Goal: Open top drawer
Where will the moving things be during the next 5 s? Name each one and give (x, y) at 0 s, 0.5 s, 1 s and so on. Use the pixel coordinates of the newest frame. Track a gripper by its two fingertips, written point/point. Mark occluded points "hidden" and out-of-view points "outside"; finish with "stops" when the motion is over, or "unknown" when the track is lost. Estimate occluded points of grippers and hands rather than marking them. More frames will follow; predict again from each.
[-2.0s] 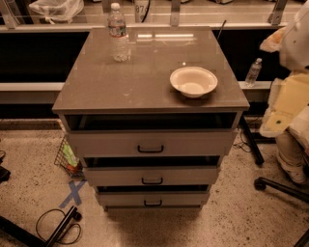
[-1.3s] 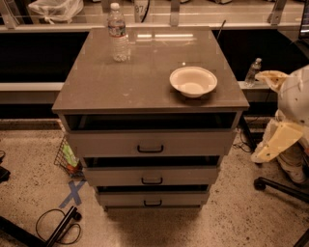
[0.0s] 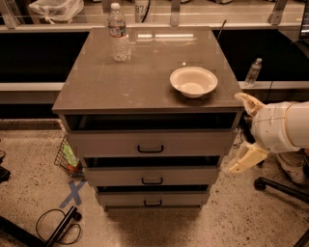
grey drawer with black handle: (151, 137) (151, 137) (151, 137) (151, 137) (151, 137) (151, 137) (151, 137) (151, 140) (151, 143) (151, 144) (151, 146)
white gripper with yellow fingers: (236, 96)/(229, 171) (217, 109)/(212, 178) (198, 123)/(195, 186) (197, 121)/(195, 183) (195, 120)/(195, 179) (193, 122)/(193, 175) (190, 125)/(190, 168) (189, 132)/(190, 160) (189, 139)/(190, 152) (189, 139)/(190, 152) (191, 144)/(192, 156)

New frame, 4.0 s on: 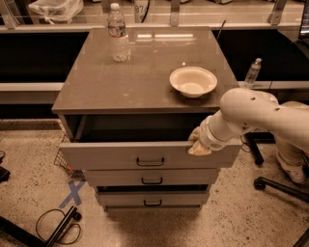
grey drawer with black handle: (151, 143) (151, 144) (151, 146) (151, 151) (150, 154) stops
white gripper with yellow fingers: (189, 139)/(190, 152) (189, 139)/(190, 152) (191, 144)/(192, 156) (194, 151)/(195, 163) (197, 158)/(198, 168) (200, 163)/(200, 172) (199, 164)/(200, 172) (201, 161)/(202, 173) (207, 152)/(209, 176) (212, 143)/(216, 178) (211, 142)/(215, 173)

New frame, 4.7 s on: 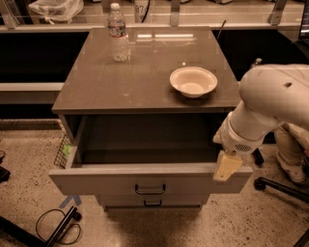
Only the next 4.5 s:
grey drawer with black handle: (150, 156) (150, 156) (150, 156) (150, 157) (150, 160) (150, 163) (150, 167) (150, 172) stops
white gripper with yellow fingers: (214, 140)/(218, 179) (210, 143)/(213, 170) (205, 147)/(208, 160) (201, 151)/(203, 156) (196, 158)/(197, 163) (190, 165)/(192, 170) (189, 172)/(191, 177) (190, 179)/(192, 184) (191, 181)/(193, 186) (190, 173)/(195, 194)

